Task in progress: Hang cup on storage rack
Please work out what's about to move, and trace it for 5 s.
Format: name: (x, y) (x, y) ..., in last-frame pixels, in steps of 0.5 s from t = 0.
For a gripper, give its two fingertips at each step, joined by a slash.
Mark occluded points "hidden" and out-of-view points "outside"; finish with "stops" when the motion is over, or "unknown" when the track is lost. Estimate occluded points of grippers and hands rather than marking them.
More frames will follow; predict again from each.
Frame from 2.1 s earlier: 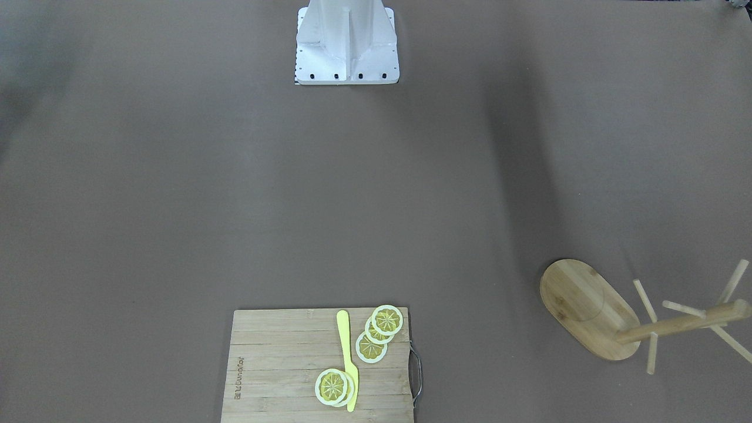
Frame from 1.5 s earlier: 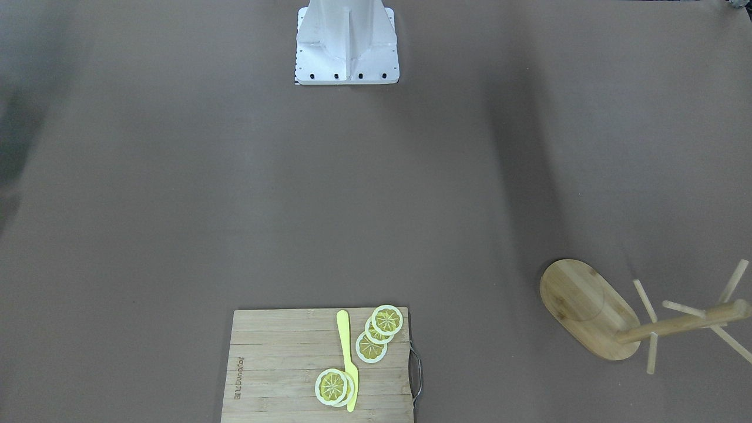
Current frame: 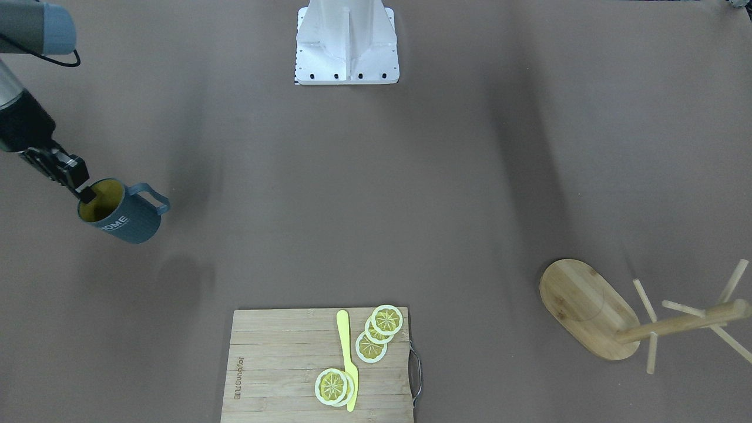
blue mug with yellow interior: (122, 211) (190, 206) (259, 201) (327, 195) (337, 199) (346, 204) stops
robot's left gripper: outside outside outside outside outside outside outside outside outside outside/(709, 112) (683, 168)/(640, 141)
robot's right gripper: (91, 196)/(90, 196) (187, 182)/(186, 181) (265, 168)/(263, 167) (313, 173)/(312, 171) (340, 182)/(339, 181) (339, 185)/(336, 180) (328, 200)/(307, 177) (264, 191)/(224, 169) (162, 195)/(110, 184) (27, 190)/outside outside

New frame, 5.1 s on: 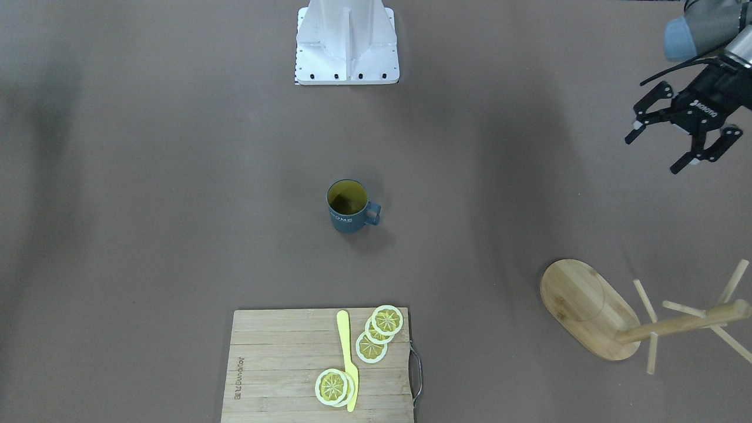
robot's left gripper: (669, 172)/(626, 145) (561, 197)/(524, 168) (494, 220)/(460, 191) (445, 223)/(416, 194) (418, 221)/(393, 195) (402, 225)/(378, 203) (394, 227)/(373, 206) (387, 225)/(370, 209) (380, 221)/(371, 212) (374, 215)/(372, 214) (374, 214)/(372, 213)

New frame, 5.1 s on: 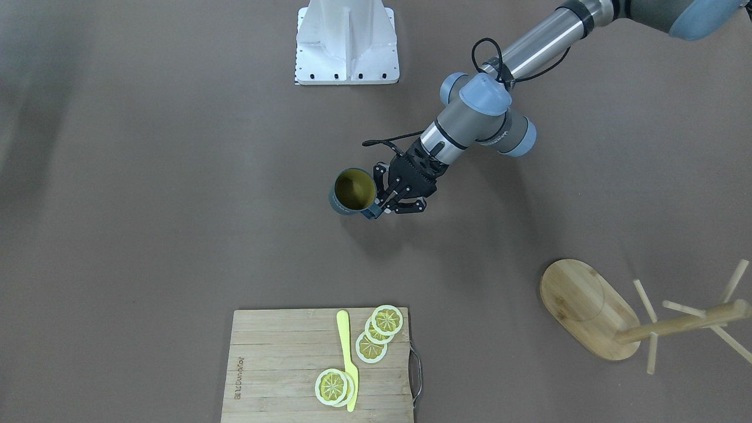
blue mug with yellow interior: (355, 193) (383, 211) (411, 230) (439, 246) (471, 256) (512, 268) (559, 280) (602, 291) (617, 290) (633, 289) (647, 294)
robot's left gripper: (375, 215)/(373, 214) (395, 226)/(394, 225) (420, 240)/(419, 239) (449, 248)/(448, 247) (465, 249)/(464, 248) (492, 264)/(492, 264) (523, 274)/(524, 275) (554, 272)/(556, 273) (576, 272)/(579, 272) (585, 271)/(588, 271) (595, 276)/(597, 277)

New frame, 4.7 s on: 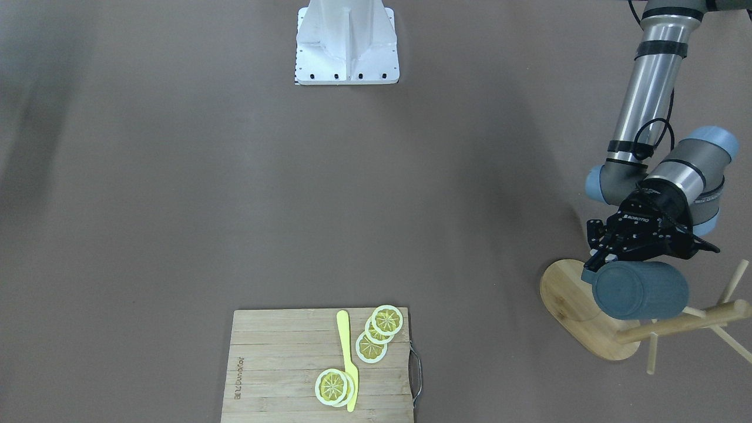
blue mug with yellow interior: (638, 289) (651, 297) (658, 301) (665, 305) (664, 312) stops
robot's left gripper: (587, 272)/(590, 272) (599, 279)/(601, 280) (608, 285)/(610, 286) (612, 288)/(615, 289) (612, 289)/(618, 291) (593, 276)/(639, 288) (589, 250)/(642, 257) (586, 215)/(637, 210) (583, 202)/(604, 178) (596, 208)/(583, 178) (639, 214)/(601, 189)

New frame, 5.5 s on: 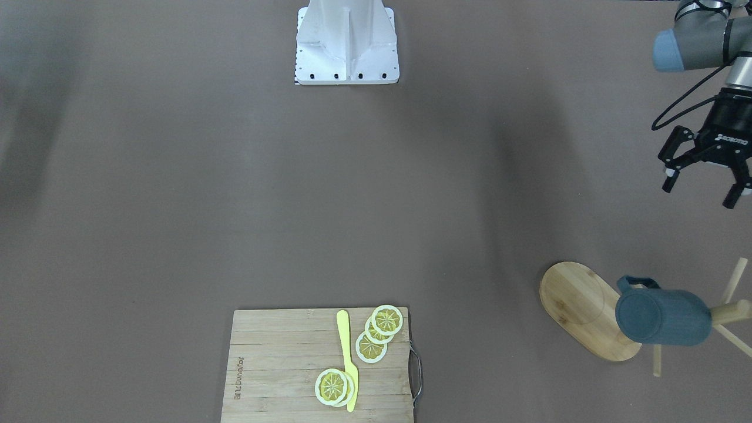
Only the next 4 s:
robot's left gripper: (729, 208)/(671, 193) outside outside outside outside outside outside outside outside

